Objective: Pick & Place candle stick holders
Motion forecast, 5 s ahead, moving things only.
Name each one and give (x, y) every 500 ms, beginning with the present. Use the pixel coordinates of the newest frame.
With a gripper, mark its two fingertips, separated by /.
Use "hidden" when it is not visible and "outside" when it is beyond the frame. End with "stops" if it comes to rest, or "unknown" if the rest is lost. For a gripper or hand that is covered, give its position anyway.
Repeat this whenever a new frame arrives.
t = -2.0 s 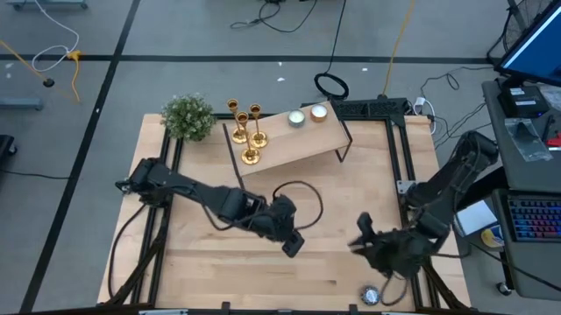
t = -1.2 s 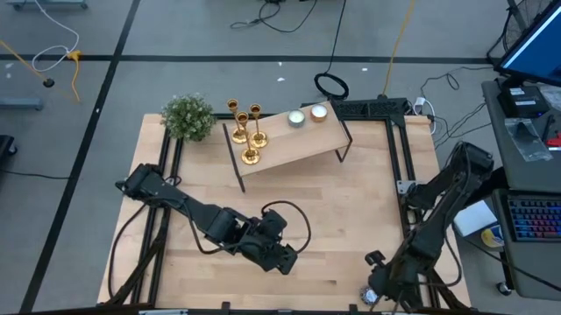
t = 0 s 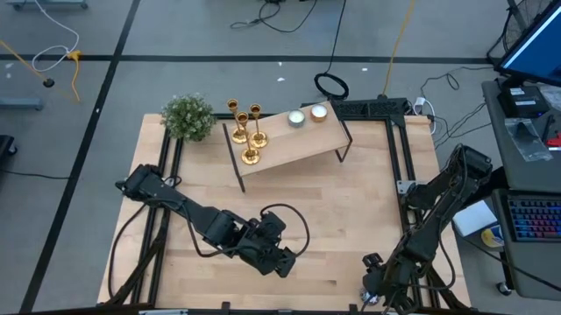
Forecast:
silver glass candle holder: (369, 295) (370, 295) (372, 295) (371, 295) (371, 296) hidden hidden hidden hidden hidden (344, 223)
robot's right gripper: (384, 309)/(374, 293) (379, 311)/(366, 285) (378, 305)/(368, 279) (375, 311)/(364, 286) (370, 308)/(361, 283) (364, 282)/(358, 258) (370, 277)/(364, 254) (372, 275)/(367, 251) (370, 267)/(367, 250) (360, 259)/(359, 241) (336, 235)/(338, 217)

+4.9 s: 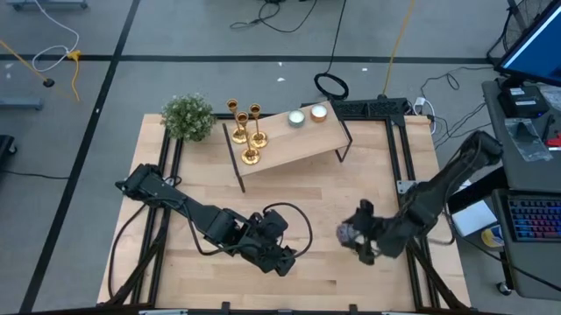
silver glass candle holder: (347, 234) (337, 184) (337, 162) (336, 171) (336, 184) (336, 196) (333, 199) stops
robot's left gripper: (284, 235)/(297, 251) (274, 224)/(287, 241) (255, 210)/(267, 227) (262, 189)/(274, 205) (296, 189)/(307, 209) (323, 191)/(330, 216) (329, 191)/(334, 216) (333, 194)/(336, 219) (333, 188)/(337, 212) (329, 190)/(332, 213) (331, 189)/(333, 217)
robot's right gripper: (341, 244)/(342, 226) (323, 189)/(330, 172) (337, 152)/(337, 143) (337, 171)/(326, 164) (339, 179)/(325, 178) (340, 192)/(326, 193) (334, 195)/(321, 196) stops

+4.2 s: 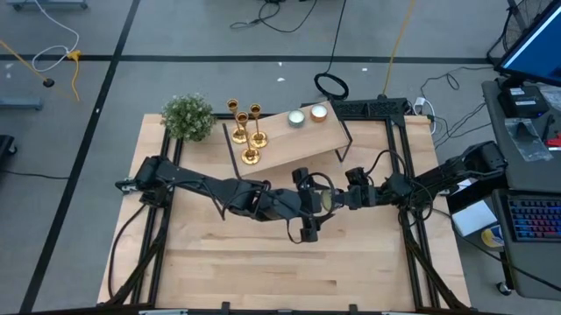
silver glass candle holder: (331, 199) (332, 199) (332, 199) (333, 199) (333, 199) (333, 199) (333, 199) (333, 199) (332, 198) (324, 194) (314, 179)
robot's left gripper: (332, 188)/(336, 212) (330, 189)/(333, 216) (332, 188)/(333, 216) (335, 189)/(336, 216) (335, 191)/(336, 218) (334, 189)/(336, 216) (338, 187)/(339, 215) (337, 189)/(337, 212) (334, 186)/(336, 206) (328, 190)/(330, 211) (314, 168)/(319, 187)
robot's right gripper: (330, 195)/(319, 197) (330, 196)/(319, 197) (330, 195)/(319, 197) (330, 195)/(319, 196) (331, 195)/(320, 196) (331, 194)/(320, 196) (331, 194)/(320, 196) (331, 195)/(320, 196) (331, 193)/(319, 195) (329, 188)/(318, 188) (329, 186)/(319, 184)

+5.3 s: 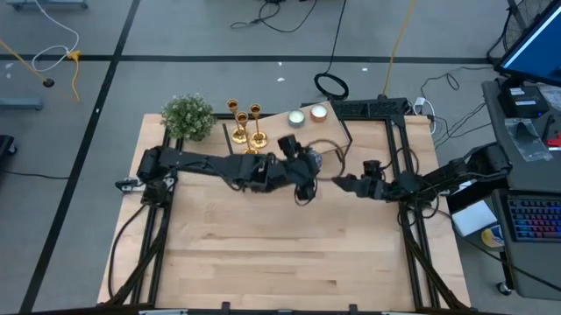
robot's left gripper: (313, 151)/(319, 169) (313, 140)/(321, 157) (310, 152)/(320, 168) (296, 177)/(307, 193) (288, 200)/(299, 214) (287, 203)/(300, 215) (287, 202)/(301, 211) (286, 200)/(300, 212) (287, 200)/(299, 213) stops
robot's right gripper: (340, 179)/(330, 177) (348, 175)/(338, 173) (348, 174)/(338, 171) (342, 174)/(335, 171) (336, 179)/(330, 173) (329, 183)/(324, 175) (310, 197)/(311, 183) (311, 198)/(311, 186) (306, 194)/(306, 183) (297, 198)/(297, 187) (297, 200)/(296, 187)

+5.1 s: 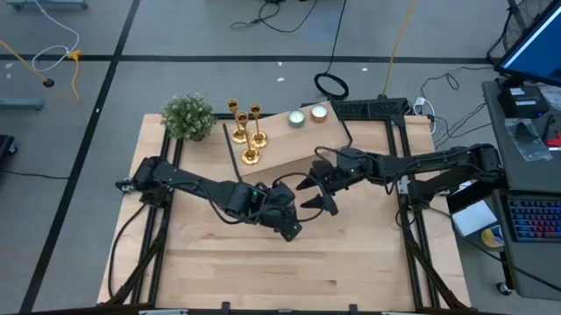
robot's left gripper: (284, 202)/(296, 216) (286, 209)/(297, 223) (290, 210)/(303, 220) (295, 212)/(309, 220) (298, 213)/(312, 221) (300, 216)/(314, 223) (302, 221)/(315, 229) (302, 227)/(315, 234) (306, 235)/(319, 241) (308, 240)/(322, 244) (307, 241)/(321, 246)
robot's right gripper: (298, 202)/(295, 187) (301, 208)/(295, 188) (301, 208)/(295, 191) (301, 212)/(295, 197) (302, 215)/(297, 202) (301, 215)/(297, 204) (303, 220)/(298, 210) (304, 222)/(300, 213) (306, 223)/(302, 214) (311, 231)/(309, 223) (314, 243)/(311, 237)

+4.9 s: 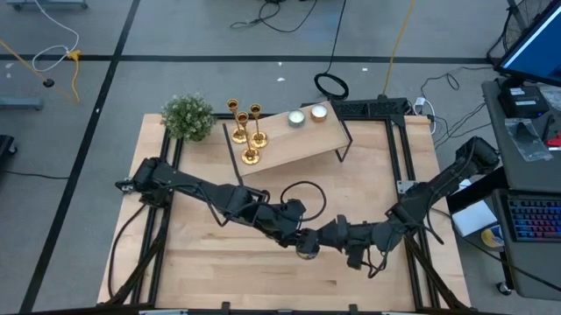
silver glass candle holder: (308, 249) (309, 247) (307, 248) (306, 248) (307, 245) (309, 242) (308, 242) (306, 241) (303, 237) stops
robot's left gripper: (307, 241)/(321, 246) (308, 240)/(321, 245) (307, 241)/(320, 247) (306, 241)/(319, 248) (308, 235)/(319, 246) (311, 234)/(320, 245) (309, 235)/(319, 245) (306, 233)/(317, 244) (302, 227)/(312, 238) (301, 225)/(312, 236) (302, 223)/(313, 233)
robot's right gripper: (316, 244)/(312, 238) (313, 246)/(311, 239) (313, 250)/(310, 243) (313, 255)/(309, 246) (310, 248)/(305, 238) (304, 234)/(301, 228) (304, 233)/(301, 228) (304, 231)/(302, 227) (304, 228)/(302, 224) stops

